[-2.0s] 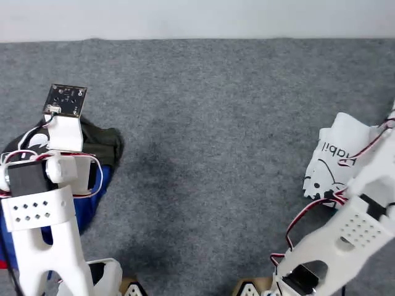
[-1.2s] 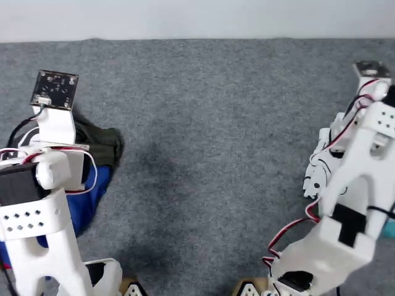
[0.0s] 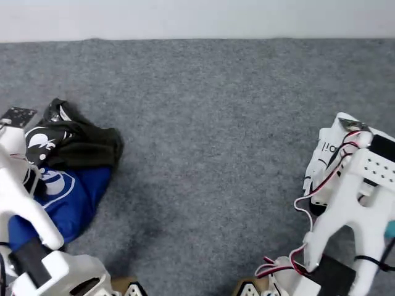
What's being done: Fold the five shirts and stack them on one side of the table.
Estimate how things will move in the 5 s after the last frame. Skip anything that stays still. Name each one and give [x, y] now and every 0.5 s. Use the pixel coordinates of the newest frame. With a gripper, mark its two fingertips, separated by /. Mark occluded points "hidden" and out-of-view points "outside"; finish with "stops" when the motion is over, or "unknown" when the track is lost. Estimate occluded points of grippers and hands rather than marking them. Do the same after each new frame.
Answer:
blue T-shirt: [52, 205] [49, 188] [125, 164] [180, 150] [157, 171] [157, 171] [157, 171] [157, 171] [157, 170] [160, 169] [165, 167]
left gripper: [42, 188]/[36, 191] [23, 148]/[17, 150] [89, 114]/[82, 115] [138, 96]/[128, 94] [104, 133]/[85, 131] [34, 152]/[13, 155] [19, 170]/[4, 175] [10, 179]/[0, 185] [9, 180]/[0, 186] [32, 181]/[22, 184] [90, 182]/[76, 177]
right gripper: [316, 211]/[327, 213] [316, 211]/[327, 213] [316, 211]/[327, 213] [316, 211]/[327, 213] [304, 209]/[315, 209] [246, 205]/[260, 195] [212, 216]/[223, 199] [202, 212]/[213, 199] [203, 208]/[209, 203] [214, 182]/[218, 179] [234, 135]/[238, 132]

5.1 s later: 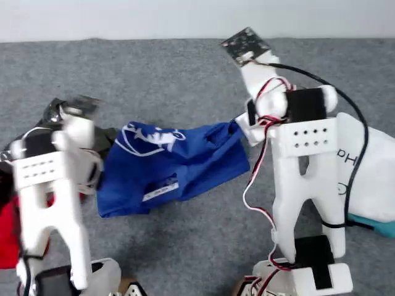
blue T-shirt: [167, 166] [169, 166] [160, 164] [151, 167] [148, 179] [150, 179] [150, 179] [150, 179] [152, 178] [155, 177] [156, 176]
left gripper: [102, 182]/[86, 176] [143, 199]/[131, 184] [92, 196]/[75, 191] [38, 196]/[17, 199] [38, 203]/[18, 205] [78, 204]/[55, 200] [85, 205]/[69, 195] [91, 206]/[82, 191] [101, 207]/[95, 192] [112, 208]/[108, 194] [117, 203]/[114, 200]
right gripper: [238, 125]/[242, 122] [242, 123]/[246, 120] [185, 108]/[190, 105] [119, 114]/[125, 106] [107, 182]/[114, 162] [182, 156]/[194, 141] [212, 153]/[225, 139] [242, 149]/[256, 137] [248, 148]/[262, 137] stops

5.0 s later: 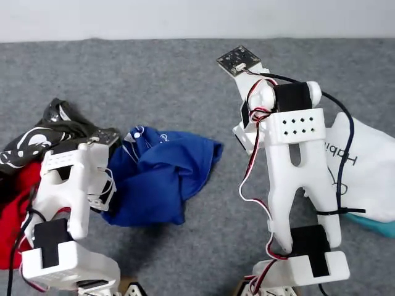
blue T-shirt: [156, 176] [148, 166] [141, 155] [137, 156] [133, 157] [128, 170] [127, 171] [126, 167] [125, 164] [127, 166] [129, 171]
left gripper: [117, 203]/[114, 200] [101, 151]/[96, 149] [85, 99]/[79, 97] [75, 99]/[69, 98] [65, 99]/[59, 99] [54, 170]/[48, 168] [46, 182]/[40, 180] [46, 182]/[40, 180] [46, 182]/[40, 180] [56, 184]/[50, 181] [71, 186]/[66, 184]
right gripper: [248, 148]/[262, 137] [265, 145]/[281, 135] [283, 142]/[299, 133] [272, 150]/[289, 140] [262, 157]/[278, 148] [203, 146]/[216, 135] [148, 148]/[159, 137] [155, 135]/[163, 127] [161, 121]/[167, 116] [172, 137]/[179, 131] [187, 173]/[196, 162]

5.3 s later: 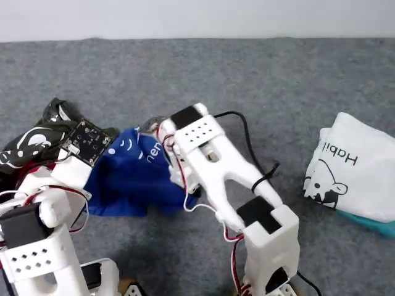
blue T-shirt: [131, 175] [131, 175] [131, 175] [132, 173] [139, 165] [141, 141] [139, 123] [149, 128] [159, 132] [167, 151] [175, 170]
left gripper: [80, 188]/[75, 185] [80, 188]/[75, 185] [80, 188]/[75, 185] [81, 187]/[76, 184] [71, 162]/[65, 159] [52, 114]/[43, 112] [23, 68]/[9, 60] [15, 79]/[6, 77] [7, 90]/[3, 94] [0, 96]/[0, 105] [70, 55]/[63, 50]
right gripper: [196, 194]/[207, 180] [176, 188]/[188, 175] [186, 186]/[192, 180] [190, 176]/[195, 172] [204, 118]/[209, 115] [258, 99]/[264, 96] [281, 79]/[288, 75] [314, 96]/[325, 92] [347, 113]/[362, 109] [372, 122]/[392, 114] [293, 130]/[299, 127]

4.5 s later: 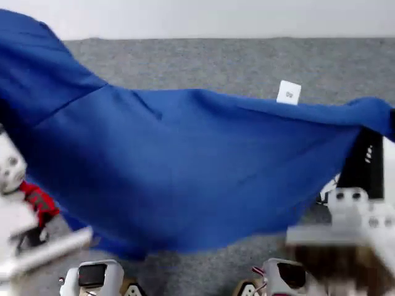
blue T-shirt: [167, 151] [175, 170] [182, 172] [180, 147] [177, 145] [173, 163] [170, 177] [170, 181] stops
left gripper: [0, 96]/[0, 105] [70, 55]/[63, 50] [114, 68]/[110, 63] [107, 31]/[102, 26] [107, 33]/[101, 29] [110, 79]/[104, 75] [110, 138]/[104, 134] [111, 186]/[104, 181] [104, 210]/[90, 197] [85, 219]/[65, 205] [63, 224]/[39, 217]
right gripper: [372, 122]/[392, 114] [293, 130]/[299, 127] [275, 121]/[282, 118] [273, 75]/[279, 72] [262, 80]/[268, 77] [258, 119]/[264, 116] [259, 154]/[265, 151] [257, 179]/[265, 176] [259, 191]/[272, 184] [241, 191]/[256, 181] [209, 189]/[222, 176]

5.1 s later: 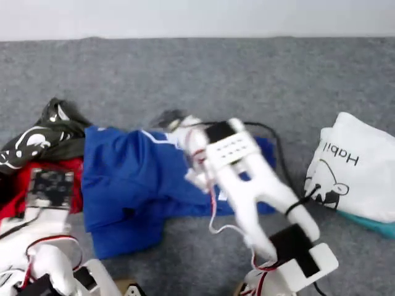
left gripper: [59, 225]/[34, 219] [45, 227]/[20, 224] [34, 228]/[9, 228] [34, 228]/[9, 228] [34, 228]/[9, 228] [34, 228]/[9, 228] [33, 228]/[9, 228] [31, 228]/[6, 229] [40, 200]/[15, 200] [54, 173]/[37, 174] [68, 145]/[59, 148]
right gripper: [202, 188]/[215, 175] [160, 202]/[167, 182] [127, 214]/[130, 189] [130, 220]/[133, 199] [137, 221]/[139, 213] [137, 218]/[139, 210] [138, 204]/[143, 192] [164, 191]/[174, 179] [201, 174]/[213, 162] [227, 166]/[241, 155] [254, 157]/[268, 148]

